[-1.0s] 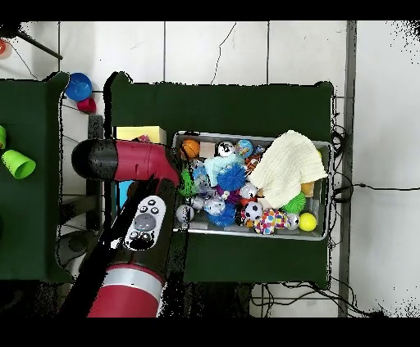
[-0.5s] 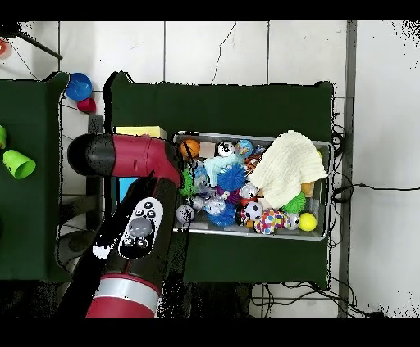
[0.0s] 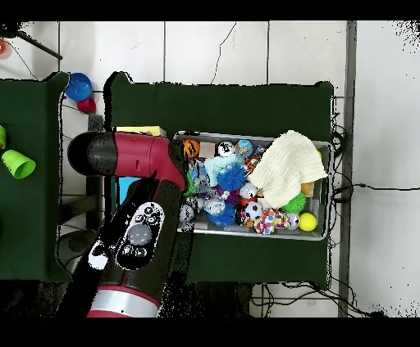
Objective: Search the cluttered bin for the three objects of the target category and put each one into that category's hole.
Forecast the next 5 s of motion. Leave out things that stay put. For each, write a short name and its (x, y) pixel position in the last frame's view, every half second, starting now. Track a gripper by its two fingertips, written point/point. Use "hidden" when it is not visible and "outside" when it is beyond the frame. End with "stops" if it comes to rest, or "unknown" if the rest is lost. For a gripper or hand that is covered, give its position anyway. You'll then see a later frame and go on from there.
orange plastic cup: hidden hidden hidden hidden (26, 65) (55, 71) (35, 79) (41, 68) (41, 68) (40, 68) (37, 67)
gripper: (152, 142)/(152, 142) (168, 139)/(168, 139) (174, 150)/(174, 150) (191, 164)/(191, 164) (205, 188)/(205, 188) (224, 195)/(224, 195) (257, 184)/(257, 184) (274, 189)/(276, 190) (269, 193)/(281, 200) (270, 200)/(282, 207) (270, 206)/(281, 212)

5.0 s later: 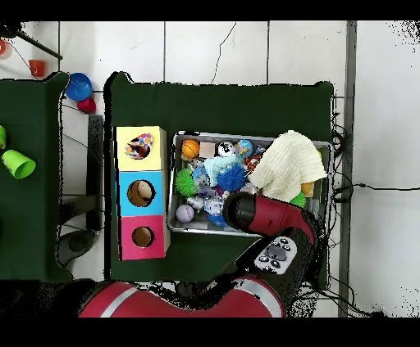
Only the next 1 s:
gripper: (271, 204)/(282, 210) (271, 210)/(279, 214) (270, 223)/(270, 223)

